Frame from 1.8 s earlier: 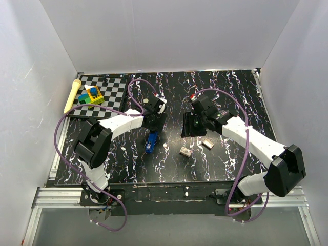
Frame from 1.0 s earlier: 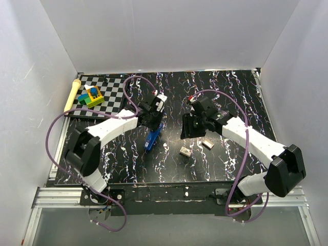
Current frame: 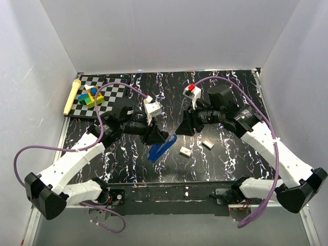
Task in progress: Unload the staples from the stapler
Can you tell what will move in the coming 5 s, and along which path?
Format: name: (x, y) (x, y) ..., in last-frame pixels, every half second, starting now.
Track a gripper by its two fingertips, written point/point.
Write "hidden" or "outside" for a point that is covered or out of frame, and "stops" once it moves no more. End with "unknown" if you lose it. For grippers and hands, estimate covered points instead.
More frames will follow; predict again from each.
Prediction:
blue stapler: (161, 147) (161, 153) (161, 154) (161, 156) (160, 160) (158, 160) (157, 157) (159, 152) (160, 148) (160, 143) (159, 141)
robot's left gripper: (164, 137)/(165, 141) (164, 144)/(165, 148) (164, 145)/(164, 149) (164, 146)/(164, 150) (164, 150)/(164, 153) (164, 148)/(164, 151) (165, 144)/(165, 148) (165, 139)/(166, 142) (164, 135)/(166, 138) (164, 130)/(166, 133) (162, 125)/(164, 128)
robot's right gripper: (175, 132)/(180, 127) (169, 143)/(172, 134) (168, 149)/(170, 140) (167, 150)/(167, 147) (171, 157)/(171, 156) (170, 158)/(170, 156) (170, 155)/(171, 150) (173, 150)/(176, 144) (175, 135)/(175, 134) (168, 129)/(168, 129) (164, 128)/(164, 128)

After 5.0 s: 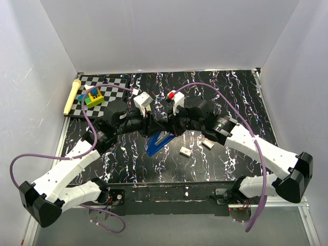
blue stapler: (159, 141) (157, 140) (156, 137) (155, 134) (153, 134) (153, 132) (150, 127) (147, 124) (145, 123) (145, 124) (146, 126)
robot's left gripper: (162, 125)/(164, 128) (157, 118)/(160, 119) (153, 111)/(157, 112) (153, 103)/(156, 103) (152, 101)/(155, 101) (152, 100)/(156, 100) (147, 97)/(151, 98) (141, 96)/(146, 96) (137, 95)/(141, 96) (137, 97)/(141, 98) (139, 102)/(143, 103)
robot's right gripper: (164, 128)/(164, 128) (159, 133)/(159, 133) (155, 135)/(155, 135) (154, 139)/(154, 139) (153, 136)/(153, 136) (153, 131)/(153, 131) (154, 129)/(154, 129) (162, 127)/(162, 127) (165, 134)/(165, 134) (157, 141)/(157, 141) (158, 133)/(158, 133)

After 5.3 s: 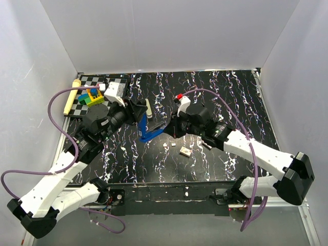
blue stapler: (148, 129) (149, 130) (151, 130) (152, 123) (155, 123) (160, 130) (162, 138) (164, 142) (166, 143) (171, 147) (174, 145)
robot's left gripper: (143, 105)/(147, 106) (145, 107)/(149, 108) (147, 105)/(151, 106) (149, 106)/(152, 107) (151, 109)/(155, 110) (162, 118)/(164, 121) (165, 127)/(165, 131) (166, 129)/(166, 133) (173, 136)/(172, 140) (176, 141)/(175, 146) (176, 138)/(176, 142)
robot's right gripper: (164, 129)/(164, 129) (169, 132)/(169, 132) (168, 143)/(168, 143) (162, 126)/(162, 126) (167, 121)/(167, 121) (172, 131)/(172, 131) (172, 139)/(172, 139) (170, 140)/(170, 140) (170, 145)/(170, 145) (173, 151)/(173, 151) (176, 145)/(176, 145)

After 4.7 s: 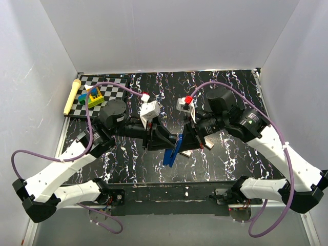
blue stapler: (173, 149) (176, 142) (180, 129) (170, 107) (169, 99) (159, 102) (157, 108) stops
robot's left gripper: (176, 142)/(176, 146) (179, 137)/(180, 141) (181, 118)/(184, 121) (168, 97)/(172, 97) (166, 91)/(169, 91) (155, 93)/(159, 92) (155, 99)/(159, 99) (154, 98)/(163, 98) (153, 90)/(165, 89) (151, 97)/(167, 98) (135, 105)/(151, 111)
robot's right gripper: (174, 150)/(174, 150) (179, 134)/(179, 134) (192, 118)/(192, 118) (199, 120)/(199, 120) (193, 119)/(193, 119) (190, 122)/(190, 122) (188, 123)/(188, 123) (187, 123)/(189, 123) (188, 127)/(193, 127) (182, 131)/(190, 130) (171, 141)/(177, 136)

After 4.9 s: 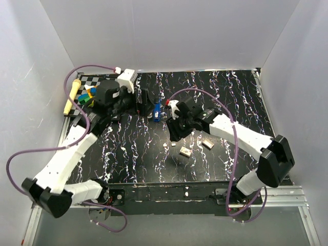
small open staple box tray: (208, 144) (208, 144) (208, 144) (208, 144) (208, 144) (208, 144) (208, 144) (206, 144) (200, 145) stops
robot's left gripper: (138, 102)/(155, 106) (132, 111)/(148, 118) (133, 116)/(148, 123) stops
robot's right gripper: (171, 139)/(177, 135) (171, 138)/(178, 132) (198, 130)/(208, 129) (213, 141)/(221, 143) (215, 141)/(222, 145) (214, 140)/(221, 146) (211, 139)/(219, 146) (206, 140)/(214, 145) (197, 135)/(205, 139) (196, 129)/(205, 131) (174, 133)/(180, 132)

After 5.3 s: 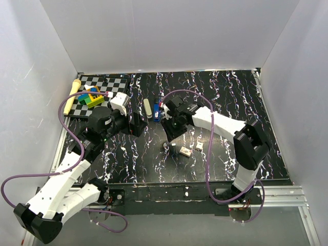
robot's right gripper: (168, 141)/(175, 137) (163, 146)/(170, 135) (163, 150)/(166, 139) (164, 153)/(167, 144) (164, 150)/(166, 141) (163, 150)/(166, 142) (164, 148)/(165, 145) (165, 146)/(165, 145) (177, 140)/(178, 138) (192, 138)/(194, 136) (196, 139)/(197, 138)

